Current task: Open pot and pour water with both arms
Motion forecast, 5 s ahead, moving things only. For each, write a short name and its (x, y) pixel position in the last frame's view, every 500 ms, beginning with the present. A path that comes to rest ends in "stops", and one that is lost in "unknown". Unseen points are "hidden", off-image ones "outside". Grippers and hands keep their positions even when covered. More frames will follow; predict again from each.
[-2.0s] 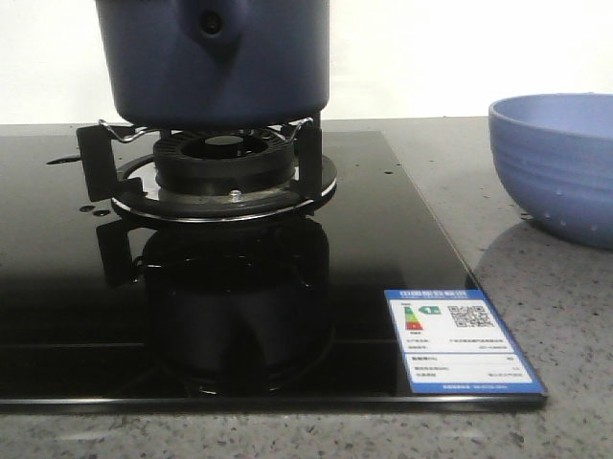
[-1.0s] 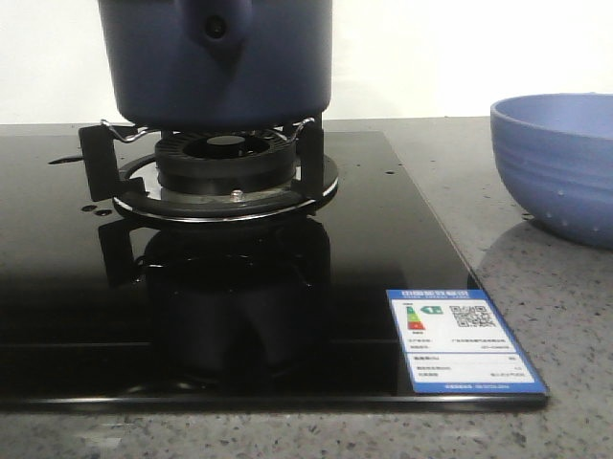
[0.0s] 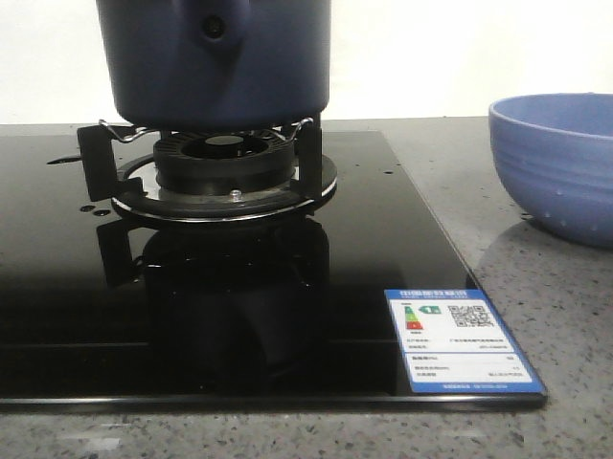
light blue bowl: (565, 167) (564, 138) (564, 109) (559, 50) hidden hidden hidden hidden hidden hidden hidden

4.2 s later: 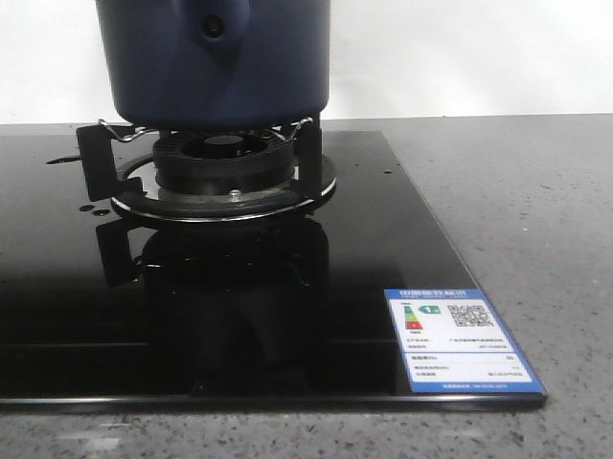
light blue bowl: hidden hidden hidden hidden (578, 75) (587, 151) (593, 155) stops

